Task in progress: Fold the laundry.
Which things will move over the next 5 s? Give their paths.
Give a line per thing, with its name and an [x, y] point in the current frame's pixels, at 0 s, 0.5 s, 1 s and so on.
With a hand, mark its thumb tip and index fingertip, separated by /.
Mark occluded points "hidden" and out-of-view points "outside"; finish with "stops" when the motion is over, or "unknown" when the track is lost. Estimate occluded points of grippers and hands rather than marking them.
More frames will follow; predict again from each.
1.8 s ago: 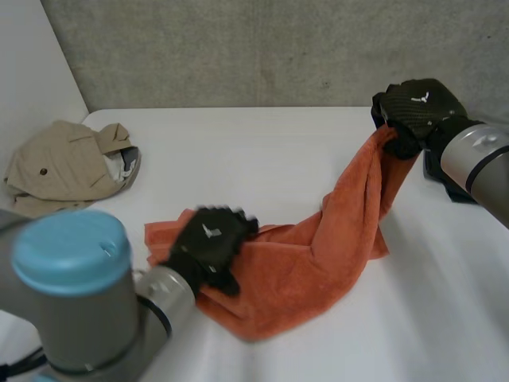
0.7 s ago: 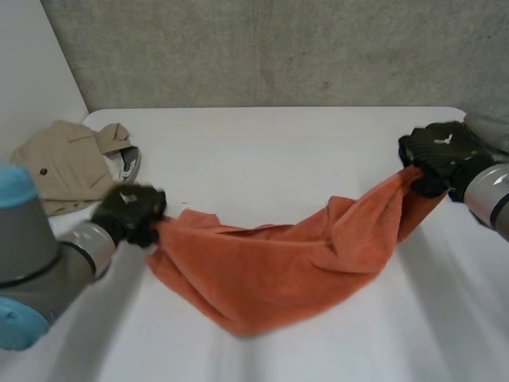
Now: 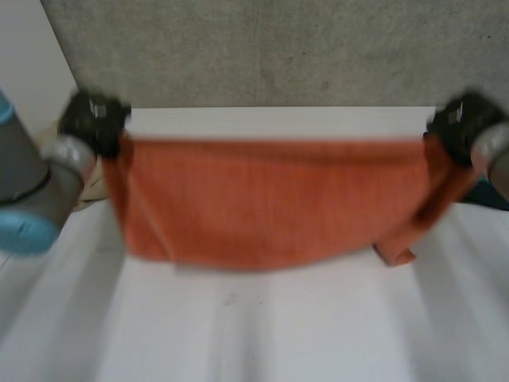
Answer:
orange towel: [278, 199] [261, 68] [271, 168] [279, 202] [269, 44] [270, 201] [285, 233] [292, 226] [296, 220] stops
left robot hand: [115, 153]/[126, 129] [95, 84]/[98, 53] [102, 186]/[112, 157] [98, 216]/[111, 192] [81, 65]/[85, 42] [106, 249]/[119, 224] [125, 231]/[138, 205] [145, 204]/[159, 164] [159, 190]/[173, 135] [147, 192]/[160, 130] [135, 194]/[147, 124]
right robot hand: [449, 158]/[431, 135] [431, 76]/[418, 45] [452, 185]/[429, 154] [472, 224]/[447, 193] [459, 72]/[450, 43] [452, 236]/[423, 205] [462, 242]/[437, 211] [449, 225]/[428, 179] [427, 210]/[407, 153] [382, 192]/[364, 146] [338, 174]/[321, 139]

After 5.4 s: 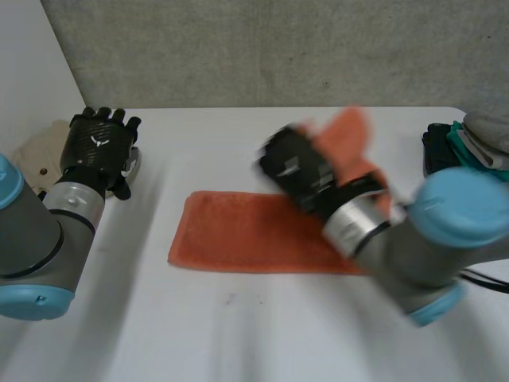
orange towel: [293, 219] [279, 226] [269, 232] [269, 232] [270, 236] [269, 243] [265, 245] [263, 244] [258, 237] [269, 215] [321, 188]
left robot hand: [125, 196]/[136, 120] [178, 216]/[195, 146] [213, 231]/[233, 168] [176, 222]/[190, 160] [170, 202]/[182, 122] [251, 232]/[266, 158] [239, 233]/[260, 161] [243, 204]/[284, 132] [246, 219]/[296, 149] [244, 217]/[293, 147] [241, 212]/[290, 141]
right robot hand: [302, 159]/[286, 134] [330, 228]/[310, 178] [353, 277]/[332, 215] [334, 256]/[320, 223] [250, 249]/[231, 221] [307, 241]/[286, 172] [310, 264]/[286, 199] [305, 278]/[273, 209] [288, 278]/[256, 218] [302, 238]/[276, 192] [340, 197]/[321, 162]

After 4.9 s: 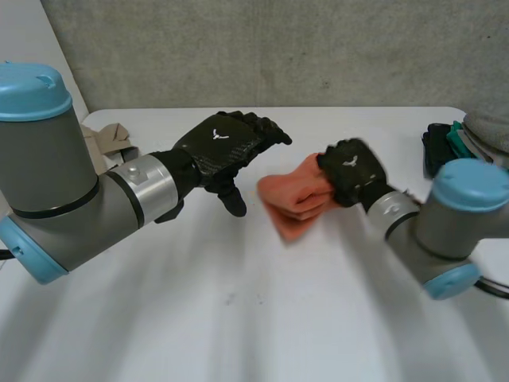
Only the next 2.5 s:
orange towel: [306, 193] [378, 166] [450, 140] [493, 123] stops
left robot hand: [240, 213]/[289, 142] [244, 211]/[294, 138] [247, 209]/[298, 135] [223, 204]/[270, 136] [159, 194]/[191, 144] [94, 184]/[112, 153]
right robot hand: [340, 197]/[321, 162] outside outside outside outside [385, 250]/[355, 184]

